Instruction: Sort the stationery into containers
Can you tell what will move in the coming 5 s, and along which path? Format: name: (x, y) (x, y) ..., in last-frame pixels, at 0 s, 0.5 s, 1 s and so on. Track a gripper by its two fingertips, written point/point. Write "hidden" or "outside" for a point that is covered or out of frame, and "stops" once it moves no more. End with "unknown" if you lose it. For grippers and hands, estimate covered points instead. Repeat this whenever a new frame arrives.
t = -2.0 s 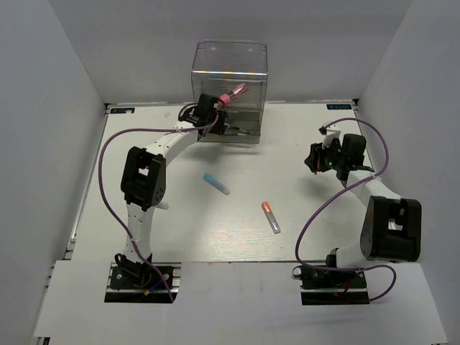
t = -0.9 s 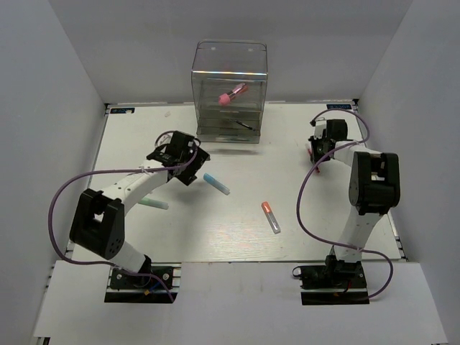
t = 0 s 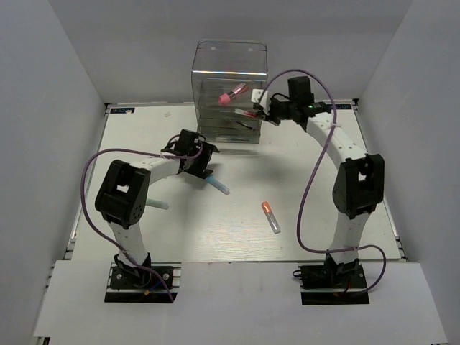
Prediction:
dark green pen: (241, 124) hidden hidden (241, 115) (241, 110) stops
red pen: (250, 114) (233, 125) (232, 130) (234, 123) (234, 120) stops
clear middle drawer: (229, 127) (229, 127) (229, 125) (229, 119) (230, 113) stops
clear bottom drawer: (229, 123) (229, 123) (229, 123) (229, 123) (229, 123) (230, 122) (230, 122) (230, 122) (230, 124) (230, 130) (231, 133)
robot's left gripper: (212, 171)/(218, 153) (214, 165)/(218, 147) (218, 156)/(221, 138) (223, 146)/(225, 128) (225, 143)/(227, 124) (227, 140)/(229, 125) (227, 133)/(228, 128) (227, 129)/(228, 128) (227, 130)/(227, 130) (229, 142)/(229, 141) (228, 155)/(231, 146)
robot's right gripper: (256, 116)/(256, 116) (236, 124)/(236, 124) (237, 128)/(237, 128) (254, 131)/(254, 131) (267, 137)/(267, 137) (269, 140)/(269, 140) (270, 143)/(270, 143) (271, 146)/(271, 146) (271, 148)/(271, 148) (271, 164)/(273, 159) (267, 187)/(272, 171)

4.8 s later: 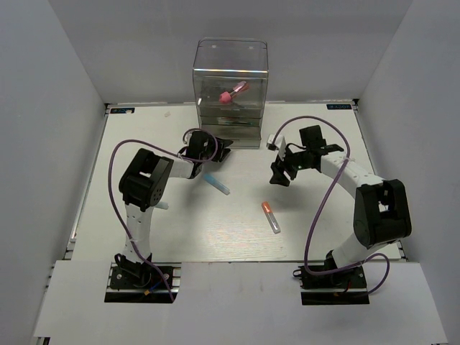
orange highlighter: (271, 217) (271, 217) (271, 217) (271, 217) (271, 217) (272, 216) hidden hidden (236, 139) stops
pale green highlighter: (153, 203) (153, 203) (153, 203) (153, 203) (153, 203) (153, 203) (153, 203) (153, 203) (154, 202) (170, 164) (204, 136)
robot's left gripper: (230, 150)/(232, 142) (226, 151)/(231, 143) (194, 150)/(212, 141) (173, 185)/(188, 170) (157, 208)/(169, 187) (149, 211)/(159, 192) (149, 211)/(158, 194) (151, 211)/(160, 195) (155, 205)/(157, 202) (172, 171)/(174, 168) (210, 134)/(212, 131)
robot's right gripper: (269, 182)/(274, 169) (266, 186)/(273, 170) (272, 165)/(274, 161) (266, 195)/(273, 185) (263, 217)/(272, 205) (269, 216)/(271, 213) (236, 151)/(238, 146) (227, 131)/(228, 127) (230, 139)/(233, 126) (244, 156)/(249, 145) (256, 166)/(256, 165)

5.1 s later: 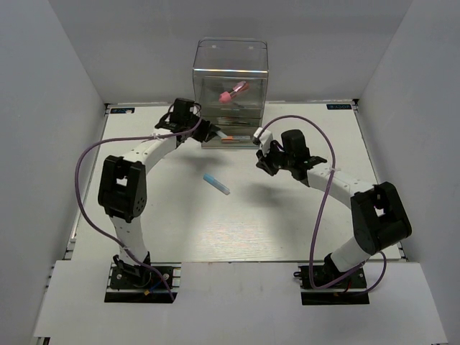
robot's left gripper: (216, 133)/(218, 129) (228, 133)/(229, 128) (228, 136)/(232, 119) (199, 143)/(213, 126) (168, 189)/(185, 173) (164, 197)/(182, 181) (166, 199)/(183, 183) stops
robot's right gripper: (256, 165)/(257, 164) (257, 167)/(260, 163) (254, 173)/(259, 165) (232, 183)/(236, 173) (213, 190)/(218, 180) (224, 183)/(225, 181) (237, 132)/(238, 130) (233, 130)/(234, 127) (231, 132)/(232, 126) (226, 144)/(226, 144) (234, 146)/(234, 146)

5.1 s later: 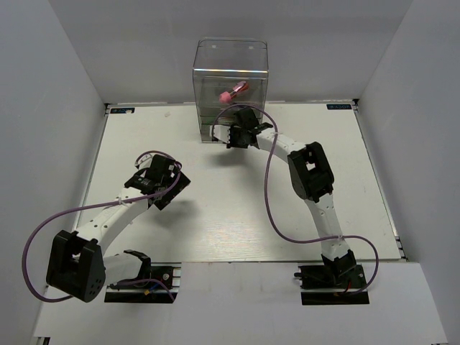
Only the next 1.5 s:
robot's left gripper: (169, 200)/(186, 184) (169, 200)/(186, 184) (171, 197)/(188, 182) (177, 185)/(194, 171)
robot's right gripper: (235, 142)/(235, 142) (239, 132)/(239, 132) (237, 151)/(240, 139) (235, 136)/(249, 119)

